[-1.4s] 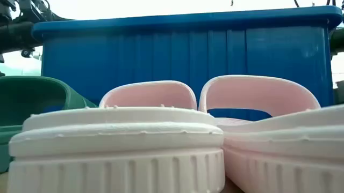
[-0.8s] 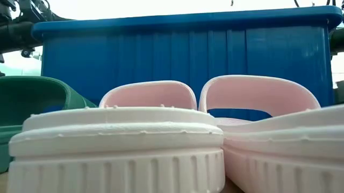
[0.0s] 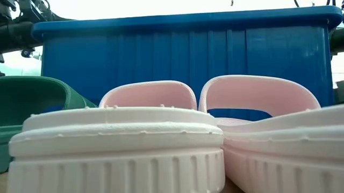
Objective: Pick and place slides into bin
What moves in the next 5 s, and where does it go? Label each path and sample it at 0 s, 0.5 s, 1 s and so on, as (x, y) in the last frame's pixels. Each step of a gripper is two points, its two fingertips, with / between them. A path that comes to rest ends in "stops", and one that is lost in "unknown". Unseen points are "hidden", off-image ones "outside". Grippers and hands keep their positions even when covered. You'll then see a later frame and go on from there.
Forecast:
left gripper: (102, 40)/(91, 32) (102, 40)/(91, 32) (102, 40)/(91, 32) (102, 40)/(91, 32) (102, 40)/(91, 32) (102, 40)/(91, 32) (101, 39)/(91, 31) (95, 30)/(92, 29) (85, 19)/(94, 27) (85, 21)/(95, 27) (79, 24)/(98, 28)
right gripper: (263, 35)/(279, 38) (263, 35)/(279, 38) (263, 35)/(279, 38) (263, 35)/(279, 38) (263, 35)/(279, 38) (263, 35)/(279, 38) (263, 35)/(279, 38) (263, 35)/(279, 38) (264, 32)/(279, 34) (269, 19)/(279, 21) (276, 7)/(281, 3)

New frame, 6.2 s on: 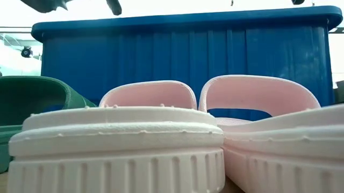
blue plastic bin: (187, 75) (187, 75) (187, 75) (187, 75) (187, 75) (187, 75) (187, 75) (187, 75) (187, 75) (187, 75) (203, 75)
left gripper: (66, 10)/(118, 13) (56, 4)/(110, 0) outside (67, 10)/(99, 5) (54, 14)/(88, 22) (38, 27)/(69, 33) (38, 42)/(71, 39) (41, 57)/(79, 45) (45, 72)/(87, 50) (43, 75)/(94, 46) (38, 70)/(102, 38)
right gripper: (293, 3)/(302, 2) (291, 6)/(300, 5) (291, 8)/(300, 8) (290, 8)/(301, 8) (290, 8)/(301, 9) (290, 8)/(301, 9) (289, 8)/(300, 9) (288, 8)/(299, 9) (287, 8)/(298, 10) (271, 0)/(288, 11) (268, 0)/(285, 12)

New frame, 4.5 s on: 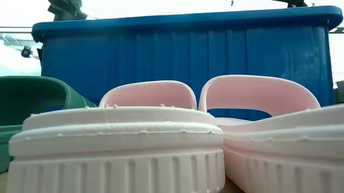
blue plastic bin: (187, 75) (203, 75) (207, 75) (209, 75) stops
left gripper: (43, 75)/(94, 46) (38, 70)/(102, 38) (33, 70)/(94, 38) (35, 71)/(91, 38) (37, 72)/(91, 37) (39, 70)/(96, 36) (42, 68)/(102, 35) (49, 66)/(103, 35) (61, 65)/(100, 35) (83, 51)/(123, 32) (107, 35)/(153, 29)

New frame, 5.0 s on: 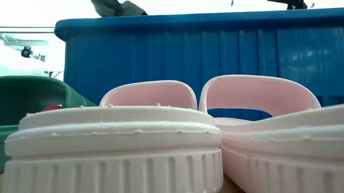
left gripper: (107, 35)/(153, 29) (118, 38)/(161, 29) (134, 35)/(177, 29) (84, 51)/(165, 32) (33, 68)/(153, 34) (3, 78)/(142, 35) (2, 78)/(134, 35) (2, 78)/(126, 35) (2, 78)/(119, 35) (2, 78)/(112, 35) (2, 78)/(110, 35)

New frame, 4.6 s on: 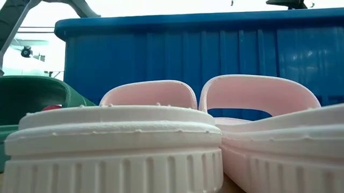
blue plastic bin: (211, 75) (208, 76) (204, 76) stops
left gripper: (2, 78)/(110, 35) (2, 78)/(110, 36) (2, 78)/(110, 36) (1, 78)/(118, 36) (0, 78)/(131, 35) (1, 78)/(133, 35) (2, 78)/(132, 35) (3, 78)/(132, 35) (3, 78)/(130, 35) stops
right gripper: (266, 3)/(285, 13) (266, 3)/(285, 13) (266, 3)/(285, 13) (266, 5)/(285, 14) (266, 5)/(285, 14) (266, 5)/(284, 15) (265, 8)/(283, 17) stops

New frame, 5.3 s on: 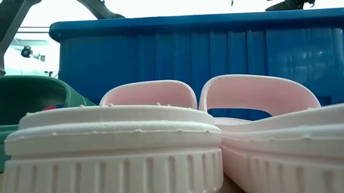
left gripper: (3, 78)/(128, 36) (3, 78)/(130, 35) (3, 78)/(129, 35) (3, 78)/(125, 36) (2, 78)/(120, 37) (2, 78)/(119, 38) (2, 78)/(125, 37) (2, 78)/(142, 33) (2, 78)/(142, 33) (2, 78)/(135, 34) (2, 78)/(124, 36)
right gripper: (265, 10)/(282, 19) (265, 10)/(282, 19) (265, 10)/(282, 19) (265, 10)/(282, 19) (265, 10)/(282, 19) (265, 10)/(282, 19) (265, 10)/(282, 19) (266, 4)/(269, 13) stops

